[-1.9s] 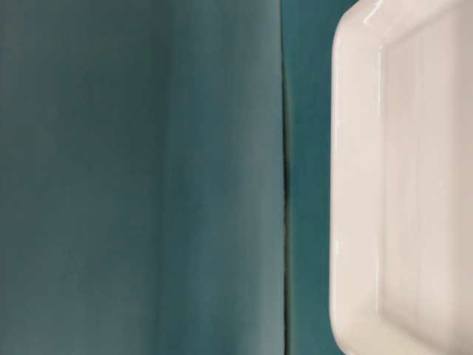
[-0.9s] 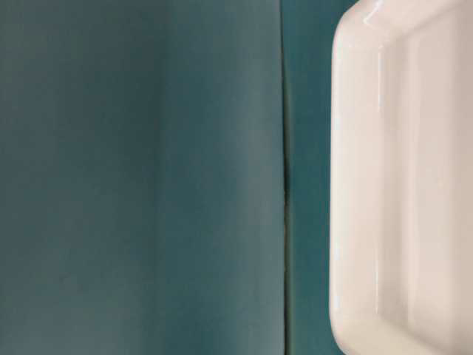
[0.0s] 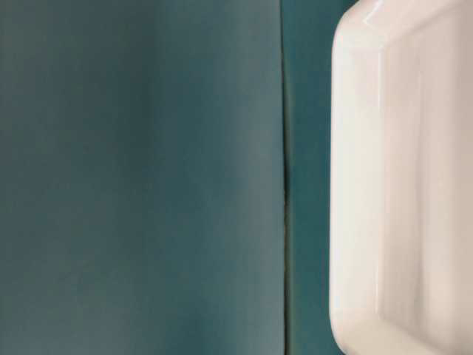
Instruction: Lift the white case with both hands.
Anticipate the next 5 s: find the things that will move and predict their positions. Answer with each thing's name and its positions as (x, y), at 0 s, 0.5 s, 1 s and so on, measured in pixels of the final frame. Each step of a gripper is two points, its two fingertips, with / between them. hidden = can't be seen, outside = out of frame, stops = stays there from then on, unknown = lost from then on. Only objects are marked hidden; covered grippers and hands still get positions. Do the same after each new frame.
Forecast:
white plastic case: (405, 177) (405, 177) (405, 177) (405, 177) (405, 177) (405, 177) (376, 178) (342, 178) (256, 177) (110, 172) hidden
right gripper: outside outside (361, 12)/(353, 17) (367, 22)/(359, 27) (387, 16)/(378, 20) (409, 5)/(401, 9) outside outside outside outside outside

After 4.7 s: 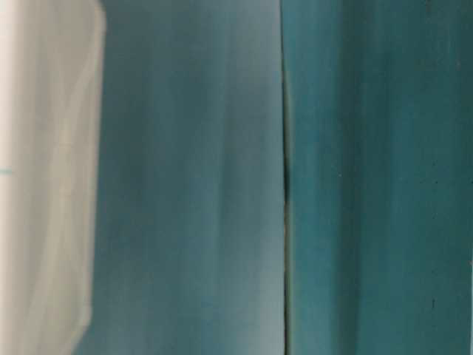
white plastic case: (49, 170) hidden hidden hidden hidden hidden (95, 175) (224, 176) (336, 177) (389, 178) (403, 178)

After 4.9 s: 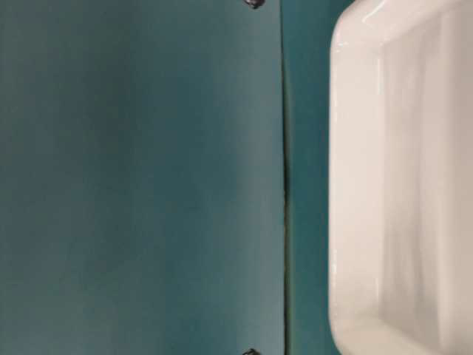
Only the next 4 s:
right gripper: outside outside (412, 0)/(405, 0) (401, 1)/(393, 7) (273, 1)/(266, 8) (172, 1)/(166, 9) outside outside outside

